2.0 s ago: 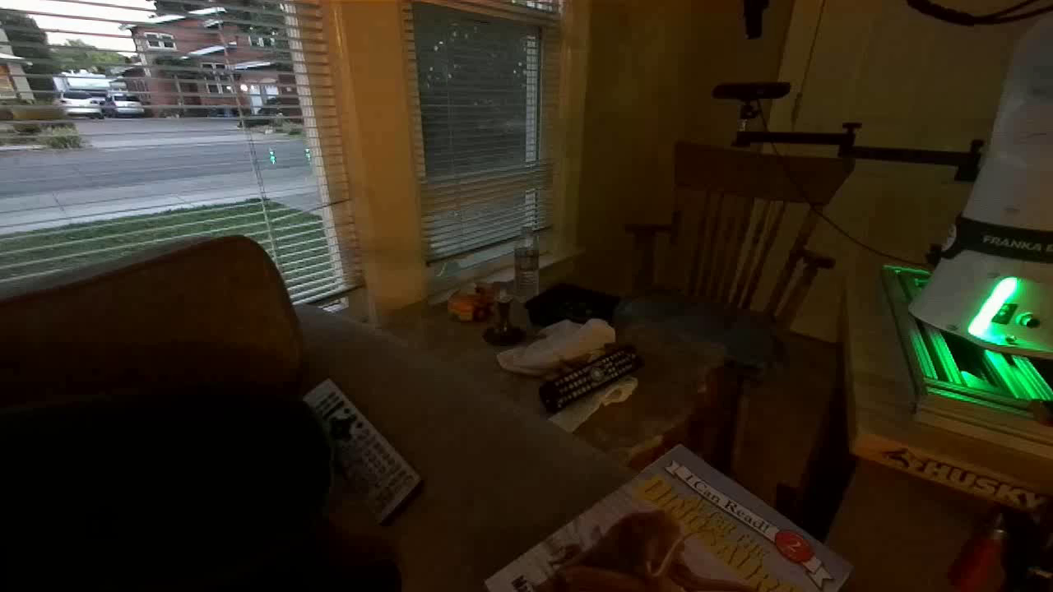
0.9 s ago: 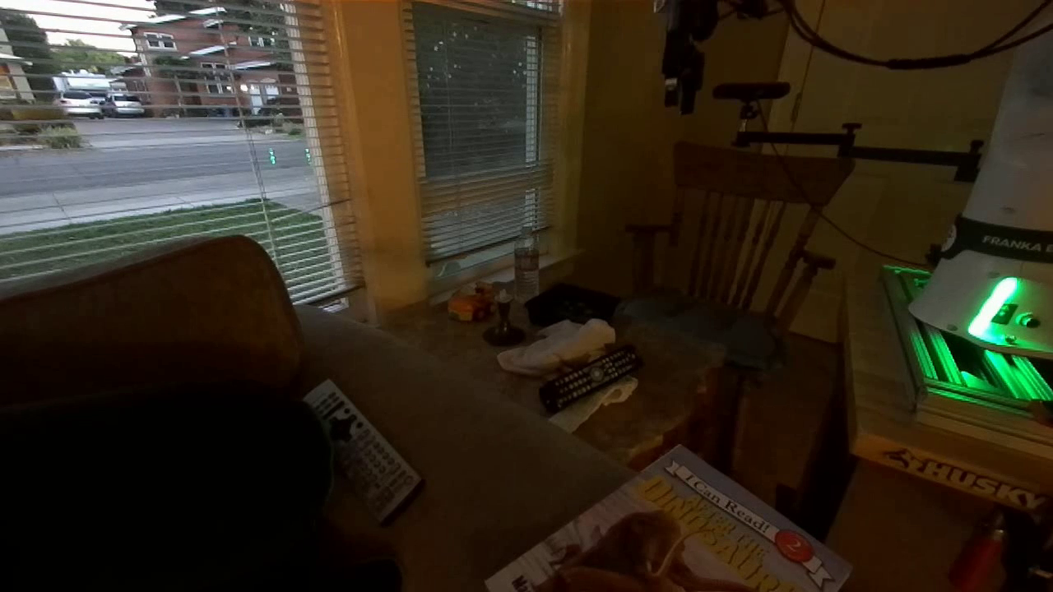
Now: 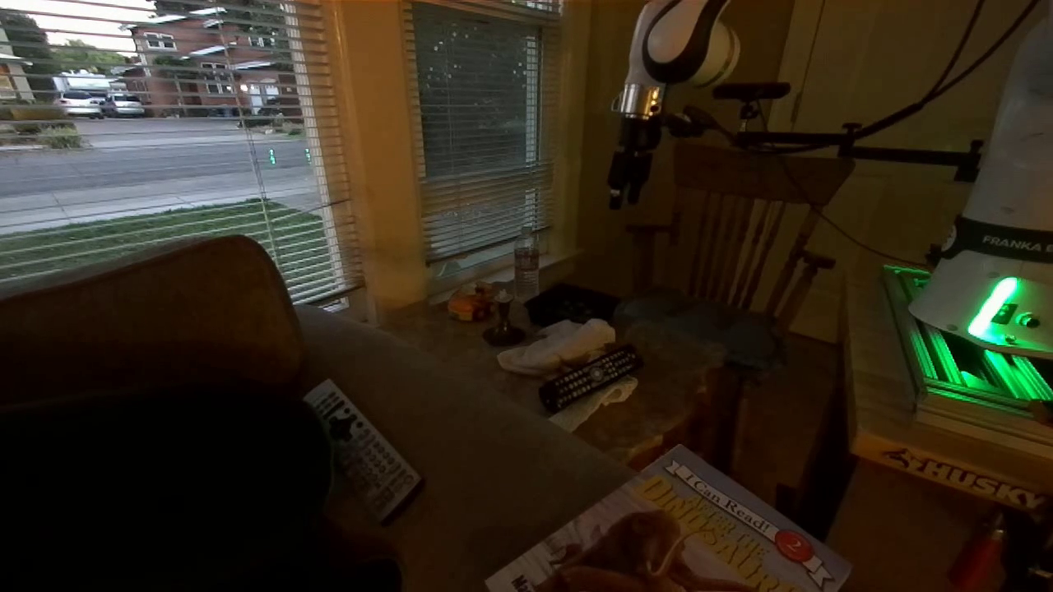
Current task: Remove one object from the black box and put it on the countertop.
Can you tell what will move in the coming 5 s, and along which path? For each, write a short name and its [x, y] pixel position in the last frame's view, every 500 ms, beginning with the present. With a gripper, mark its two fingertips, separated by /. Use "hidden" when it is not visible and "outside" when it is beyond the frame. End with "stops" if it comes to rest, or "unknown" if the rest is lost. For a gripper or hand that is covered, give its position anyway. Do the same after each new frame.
gripper: [631, 203]/[615, 208] [618, 227]/[603, 234] [616, 228]/[602, 235] [606, 249]/[591, 258] [595, 266]/[578, 275] [584, 278]/[567, 289] [574, 285]/[557, 296] [566, 294]/[548, 305] [563, 299]/[545, 310] [558, 303]/[544, 312] [554, 305]/[543, 312]

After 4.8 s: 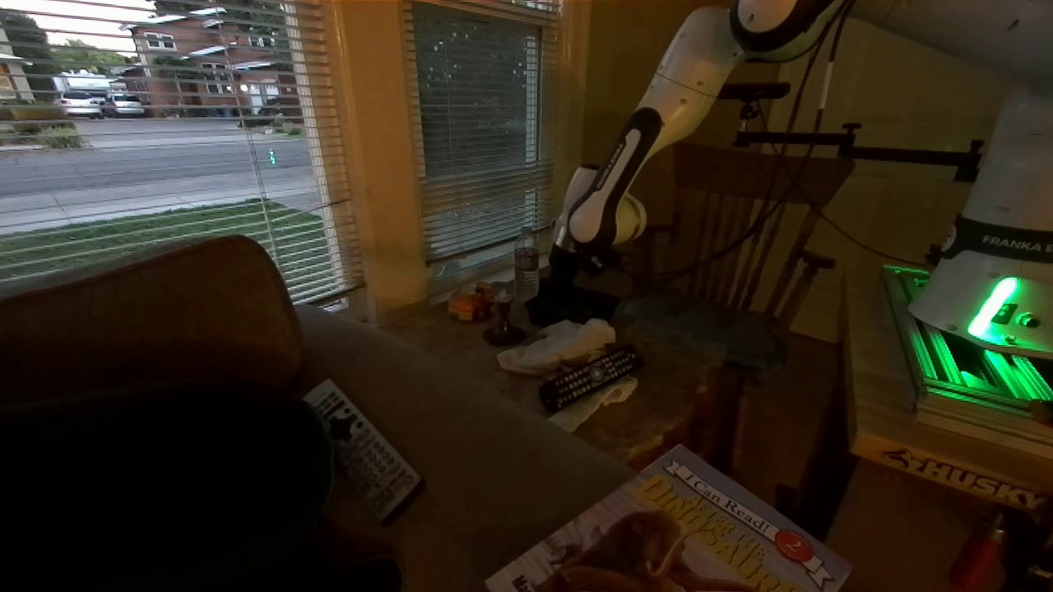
small dark object: [545, 311] [545, 311] [545, 311] [544, 307] [545, 295] [544, 283] [536, 275] [522, 272] [506, 279] [496, 296] [491, 308]
gripper: [554, 305]/[543, 312] [556, 308]/[544, 316] [554, 308]/[544, 315] [554, 305]/[544, 313] [558, 287]/[548, 295] [557, 275]/[547, 283] [547, 271]/[538, 279] [530, 265]/[523, 273] [505, 267]/[504, 278] [492, 295]/[497, 305] [490, 302]/[497, 312]

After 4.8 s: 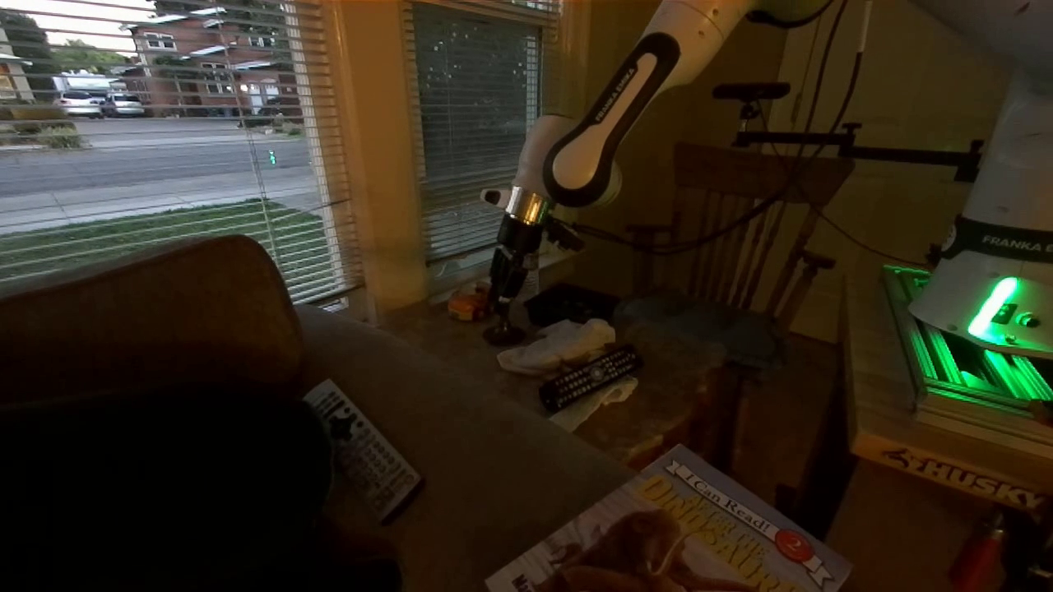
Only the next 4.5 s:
small dark object: [492, 306] [491, 311] [489, 315] [487, 323] [483, 332] [482, 337] stops
gripper: [492, 303]/[497, 312] [494, 304]/[500, 314] [490, 312]/[500, 323] [483, 321]/[499, 333] [477, 329]/[494, 341] [472, 336]/[490, 347] [471, 338]/[489, 349] [469, 337]/[491, 350] [467, 332]/[499, 350] [453, 312]/[481, 334]

